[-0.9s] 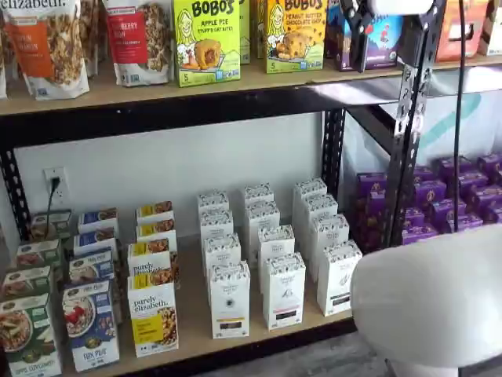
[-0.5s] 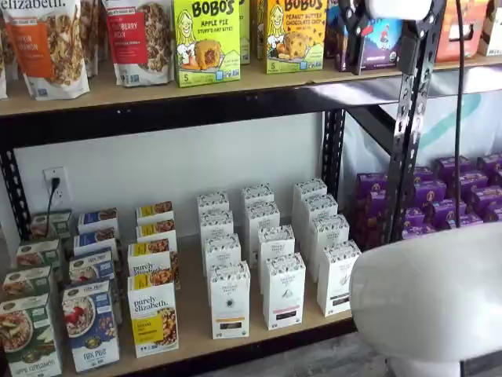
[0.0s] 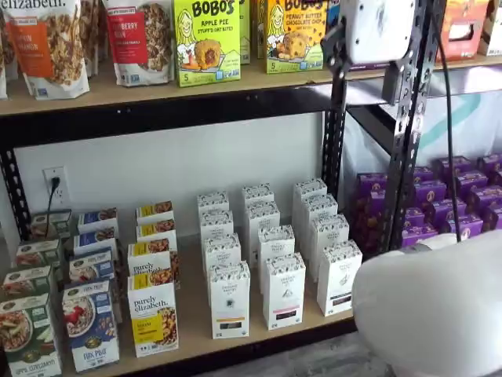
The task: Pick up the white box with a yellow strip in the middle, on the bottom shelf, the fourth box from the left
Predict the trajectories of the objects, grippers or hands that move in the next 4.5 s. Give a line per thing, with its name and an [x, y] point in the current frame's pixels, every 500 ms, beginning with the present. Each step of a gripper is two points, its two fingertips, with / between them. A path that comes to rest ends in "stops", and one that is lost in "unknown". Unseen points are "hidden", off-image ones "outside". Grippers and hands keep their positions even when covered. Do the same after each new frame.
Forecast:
gripper: [341, 103]/[387, 97] [318, 145]/[360, 139] [294, 187]/[333, 181] [279, 213]/[316, 205] [258, 233]/[293, 226] [247, 251]/[281, 245] [243, 263]/[275, 256] [240, 270]/[272, 263] [240, 276]/[271, 268] [237, 275]/[267, 268]

